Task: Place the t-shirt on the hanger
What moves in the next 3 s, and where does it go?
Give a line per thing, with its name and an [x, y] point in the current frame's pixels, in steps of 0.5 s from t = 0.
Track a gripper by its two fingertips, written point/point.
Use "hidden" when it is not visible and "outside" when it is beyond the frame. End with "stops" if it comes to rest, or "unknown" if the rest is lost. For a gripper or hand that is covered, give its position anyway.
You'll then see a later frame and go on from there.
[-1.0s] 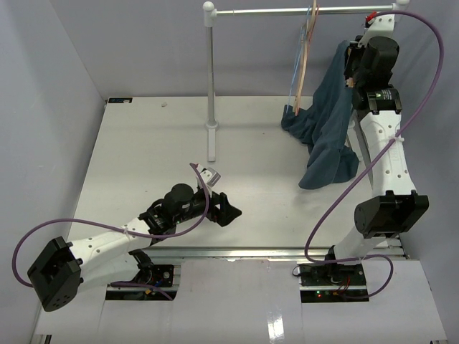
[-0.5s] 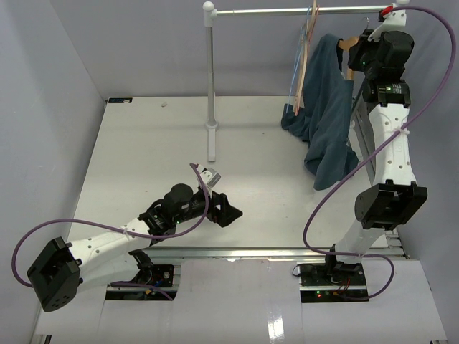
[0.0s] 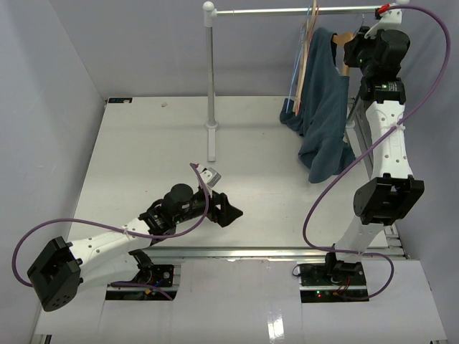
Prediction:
dark teal t-shirt: [323, 109] [321, 98] [322, 100] [329, 106] stops
wide wooden hanger: [341, 52] [343, 41] [345, 42] [347, 49] stops
robot's left gripper: [228, 200]/[242, 212] [228, 200]/[243, 213] [229, 202]/[243, 214] [229, 202]/[243, 214] [227, 198]/[242, 211] [219, 191]/[235, 204] [213, 186]/[230, 199]
robot's right gripper: [348, 44]/[350, 44] [351, 32]/[353, 33] [354, 32]/[356, 32] [341, 31]/[366, 35] [347, 57]/[374, 67] [282, 149]/[306, 149] [276, 179]/[296, 175]

